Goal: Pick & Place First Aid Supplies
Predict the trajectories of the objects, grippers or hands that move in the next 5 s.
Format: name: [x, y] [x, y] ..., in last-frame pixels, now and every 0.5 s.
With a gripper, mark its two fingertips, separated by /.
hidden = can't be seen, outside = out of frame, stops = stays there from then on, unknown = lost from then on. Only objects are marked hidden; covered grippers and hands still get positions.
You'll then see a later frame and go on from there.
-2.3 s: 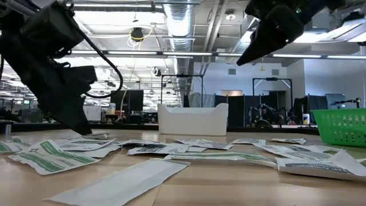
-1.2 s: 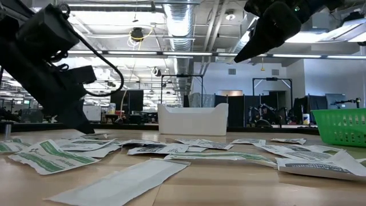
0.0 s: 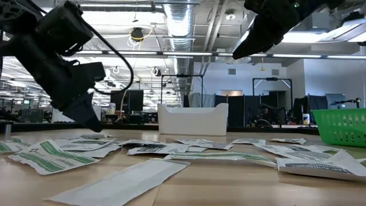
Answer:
small white printed wipe packet: [94, 136] [93, 136] [92, 136] [97, 136] [98, 136] [97, 136] [96, 135] [96, 134] [110, 119] [145, 83] hidden
robot's left gripper: [101, 128]/[103, 128] [96, 131]/[97, 132] [93, 132]/[95, 133] [106, 127]/[106, 127] [111, 123]/[112, 123] [102, 133]/[104, 133] [108, 124]/[109, 123] [97, 137]/[99, 137] [118, 120]/[118, 120] [145, 88]/[145, 88] [182, 80]/[183, 80]
robot's right gripper: [234, 55]/[234, 57] [233, 57]/[233, 59] [233, 57]/[233, 59] [230, 53]/[229, 55] [231, 53]/[232, 56] [231, 54]/[232, 57] [230, 57]/[231, 60] [230, 57]/[231, 60] [226, 52]/[228, 55] [210, 88]/[212, 90] [211, 82]/[213, 85]

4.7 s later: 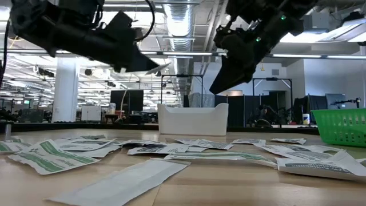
robot's left gripper: [161, 68]/[161, 68] [184, 100]/[184, 100] [185, 77]/[188, 76] [186, 84]/[188, 82] [175, 94]/[175, 92] [169, 114]/[167, 113] [172, 132]/[170, 133] [174, 129]/[172, 131] [175, 130]/[172, 132] [174, 138]/[172, 140] [175, 138]/[175, 138]
robot's right gripper: [211, 90]/[213, 92] [212, 82]/[213, 85] [217, 88]/[219, 90] [217, 82]/[218, 85] [201, 87]/[201, 91] [196, 119]/[197, 121] stops

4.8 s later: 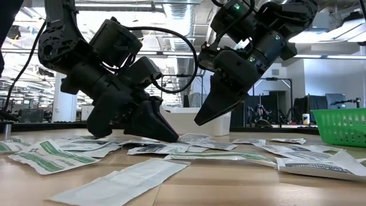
small white printed wipe packet: [193, 138] [189, 135] [183, 115] [178, 92] hidden hidden hidden hidden hidden hidden hidden
small white printed wipe packet: [88, 138] [88, 138] [88, 138] [88, 138] [88, 138] [88, 138] [88, 138] [88, 137] [89, 136] [141, 100] [171, 80]
robot's left gripper: [175, 144]/[174, 145] [175, 135]/[175, 135] [158, 95]/[158, 95] [175, 87]/[175, 87] [179, 100]/[180, 101] [189, 51]/[189, 48] [138, 122]/[136, 122] [108, 117]/[107, 115] [106, 140]/[103, 141] [160, 93]/[160, 93] [180, 73]/[180, 73]
robot's right gripper: [197, 121]/[198, 123] [197, 122]/[198, 124] [199, 123]/[200, 125] [192, 116]/[193, 119] stops

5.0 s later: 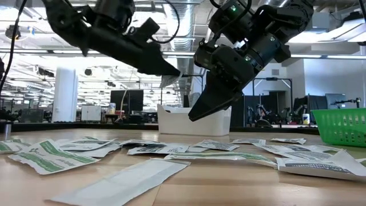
small white printed wipe packet: [170, 80] [174, 89] hidden hidden hidden hidden hidden hidden hidden hidden hidden
small white printed wipe packet: [289, 141] [289, 141] [289, 141] [289, 141] [289, 141] [289, 141] [289, 141] [288, 141] [282, 140] [275, 139] [254, 129]
robot's left gripper: [181, 73]/[181, 73] [182, 80]/[183, 80] [180, 93]/[181, 93] [179, 93]/[183, 92] [191, 87]/[192, 85] [190, 88]/[188, 85] stops
robot's right gripper: [191, 114]/[191, 117] [189, 113]/[190, 116] [188, 112]/[189, 115] [188, 112]/[189, 115] [189, 113]/[190, 116] [217, 118]/[215, 120] [282, 120]/[278, 121] [268, 130]/[270, 130] [283, 147]/[284, 146] [285, 147]/[285, 147] [243, 129]/[243, 129]

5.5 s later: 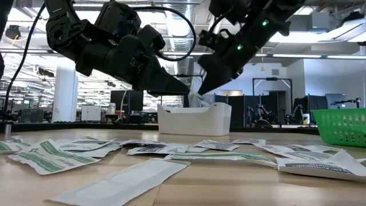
robot's right gripper: [199, 93]/[199, 93] [206, 93]/[206, 92] [211, 100]/[212, 100] [207, 97]/[210, 95] [212, 71]/[215, 69] [258, 74]/[260, 72] [216, 88]/[215, 90] [218, 113]/[214, 118] [220, 119]/[216, 123] [220, 138]/[218, 138] [217, 148]/[215, 149]

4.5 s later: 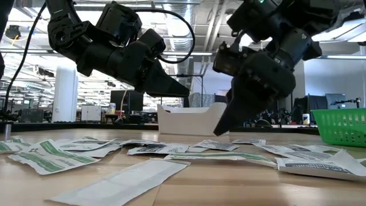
small white printed wipe packet: [217, 145] [217, 145] [215, 145] [214, 143] [212, 137] [209, 128] [210, 98] [212, 77] hidden hidden hidden
narrow white wrapped bandage: [198, 149] [198, 149] [199, 149] [200, 148] [202, 147] [204, 146] stops
robot's left gripper: [190, 93]/[190, 91] [190, 94]/[189, 92] [190, 94]/[189, 92] [190, 94]/[189, 92] [190, 94]/[189, 92] [190, 94]/[189, 92] [190, 94]/[189, 92] [189, 95]/[189, 93] [189, 95]/[189, 93] [188, 97]/[188, 93] [175, 114]/[175, 107]
robot's right gripper: [220, 138]/[218, 139] [216, 148]/[214, 148] [212, 148]/[209, 149] [214, 152]/[213, 152] [211, 137]/[211, 137] [208, 119]/[208, 119] [209, 59]/[209, 59] [210, 85]/[210, 85] [195, 64]/[196, 62] [212, 60]/[211, 62] [211, 123]/[206, 123]

